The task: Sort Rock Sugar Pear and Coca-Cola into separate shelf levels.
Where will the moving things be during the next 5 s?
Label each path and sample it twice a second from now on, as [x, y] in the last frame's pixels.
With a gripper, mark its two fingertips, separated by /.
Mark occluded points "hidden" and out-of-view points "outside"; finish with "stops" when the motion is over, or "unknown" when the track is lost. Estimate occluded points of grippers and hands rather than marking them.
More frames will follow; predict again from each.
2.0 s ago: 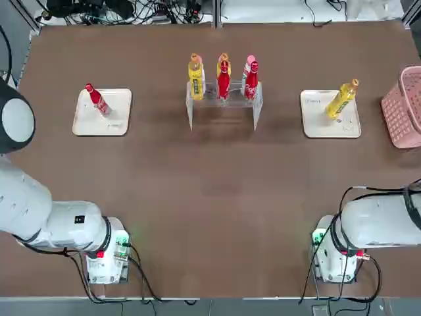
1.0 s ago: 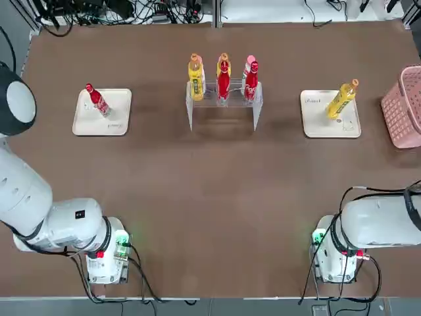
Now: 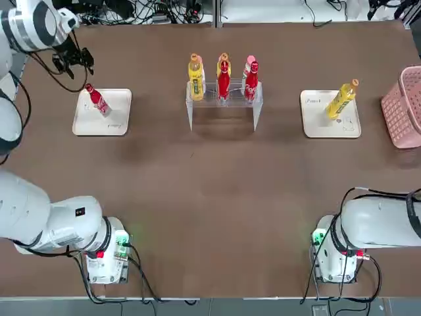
red Coca-Cola bottle: [99, 101] [99, 101] [99, 101] [99, 101] [99, 101] [100, 98] [105, 84] [110, 69] [120, 55] [138, 41] [156, 39]
left gripper: [72, 78]/[93, 74] [74, 86]/[92, 82] [78, 89]/[94, 86] [81, 90]/[94, 87] [84, 91]/[93, 88] [86, 88]/[94, 85] [91, 70]/[99, 68] [96, 53]/[105, 51] [106, 36]/[116, 35] [126, 22]/[135, 20] [143, 18]/[152, 16]
right gripper: [368, 20]/[396, 18] [362, 46]/[386, 45] [359, 68]/[378, 68] [354, 81]/[372, 80] [348, 86]/[365, 87] [346, 90]/[361, 90] [347, 90]/[360, 90] stops

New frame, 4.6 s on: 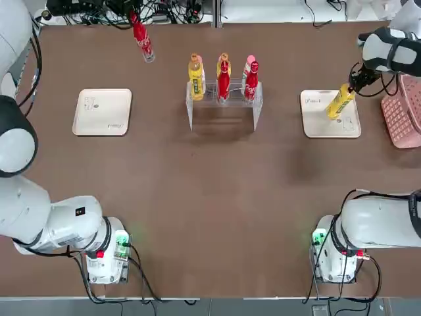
red Coca-Cola bottle: [142, 38] [159, 40] [174, 43] [186, 59] [197, 72] [201, 75] [199, 76] [200, 80] stops
yellow pear drink bottle: [341, 100] [341, 100] [341, 100] [340, 98] [334, 88] [323, 68] [302, 63] [285, 56] [269, 60] [265, 59] [261, 56]
left gripper: [130, 19]/[139, 16] [146, 18]/[156, 15] [162, 20]/[171, 18] [176, 37]/[185, 35] [188, 51]/[198, 50] [193, 57]/[202, 55] [192, 57]/[202, 56] [194, 63]/[203, 61] [193, 63]/[202, 61] [189, 62]/[202, 60] [180, 53]/[201, 46]
right gripper: [349, 90]/[358, 92] [349, 89]/[357, 90] [349, 88]/[357, 88] [348, 84]/[356, 85] [342, 70]/[351, 71] [331, 47]/[340, 49] [307, 41]/[316, 43] [290, 32]/[300, 35] [270, 38]/[280, 40] [265, 37]/[274, 39] [262, 33]/[272, 36]

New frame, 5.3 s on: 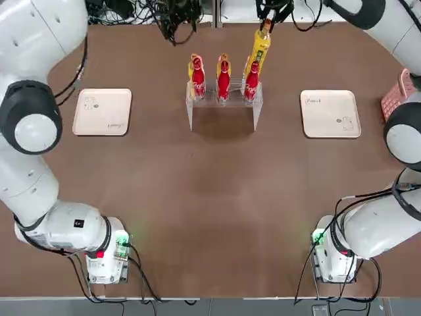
yellow pear drink bottle: [259, 52] [255, 56] [252, 58] [250, 66] [246, 73] [245, 76] stops
left gripper: [174, 45]/[195, 33] [143, 25]/[160, 18] outside outside outside outside outside outside outside outside outside
right gripper: [261, 29]/[271, 32] [257, 33]/[267, 36] [254, 37]/[264, 39] [251, 45]/[260, 47] [247, 53]/[256, 55] [246, 58]/[255, 59] [242, 59]/[257, 61] [241, 50]/[263, 55] [278, 15]/[299, 21] outside outside

